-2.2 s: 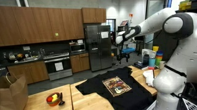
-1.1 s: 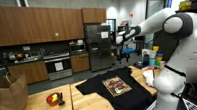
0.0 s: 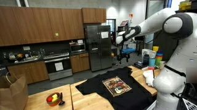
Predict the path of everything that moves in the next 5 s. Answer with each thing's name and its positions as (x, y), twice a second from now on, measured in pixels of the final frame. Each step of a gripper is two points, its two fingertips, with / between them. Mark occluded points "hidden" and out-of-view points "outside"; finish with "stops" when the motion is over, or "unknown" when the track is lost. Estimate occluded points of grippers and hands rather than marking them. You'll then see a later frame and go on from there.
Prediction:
gripper: (127, 62)/(121, 64) (127, 62)/(121, 64) (127, 63)/(120, 65) (126, 66)/(119, 66) (131, 65)/(124, 65) (133, 65)/(126, 65) (132, 65)/(126, 65) (130, 65)/(124, 64) (130, 64)/(124, 63) (131, 63)/(125, 63) (131, 64)/(125, 64)

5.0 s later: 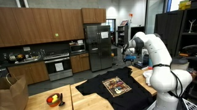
gripper: (131, 64)/(125, 64) (131, 64)/(125, 64) (131, 64)/(125, 64) (131, 64)/(126, 64) (133, 65)/(127, 65) (132, 67)/(127, 67) (131, 67)/(126, 67) (132, 67)/(126, 68) (132, 67)/(127, 68) (133, 68)/(127, 69) (132, 70)/(129, 70)

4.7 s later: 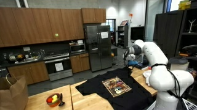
gripper: (133, 69)/(128, 70) (131, 70)/(129, 70) (129, 69)/(129, 69) (129, 68)/(129, 68) (129, 69)/(129, 69) (127, 69)/(126, 69) (123, 70)/(123, 70) (120, 70)/(120, 70) (119, 71)/(119, 71) (118, 73)/(118, 73) (117, 75)/(117, 75)

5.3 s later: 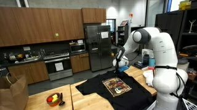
gripper: (117, 76)/(117, 76) (117, 77)/(117, 77) (119, 79)/(117, 80) (118, 76)/(113, 78) (115, 74)/(110, 76) (115, 74)/(110, 76) (110, 75)/(105, 76) (104, 76)/(99, 78) (101, 78)/(97, 80) (98, 81)/(94, 84) (95, 84)/(92, 87)

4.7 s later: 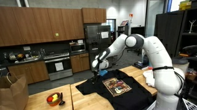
gripper: (97, 82)/(94, 85) (94, 84)/(91, 87) (90, 86)/(88, 90) (88, 87)/(85, 91) (87, 87)/(84, 91) (87, 87)/(84, 91) (87, 87)/(84, 91) (87, 89)/(84, 93) (87, 89)/(84, 93) stops

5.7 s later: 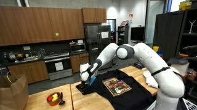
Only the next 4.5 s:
black printed t-shirt: (118, 89) (118, 89) (118, 89) (119, 89) (119, 89) (120, 89) (121, 89) stops
gripper: (87, 89)/(83, 94) (88, 89)/(86, 92) (86, 91)/(86, 92) (87, 89)/(87, 89) (89, 85)/(89, 86) (93, 86)/(92, 86) (100, 84)/(100, 84) (105, 83)/(105, 83) (109, 83)/(108, 84) (104, 80)/(100, 82)

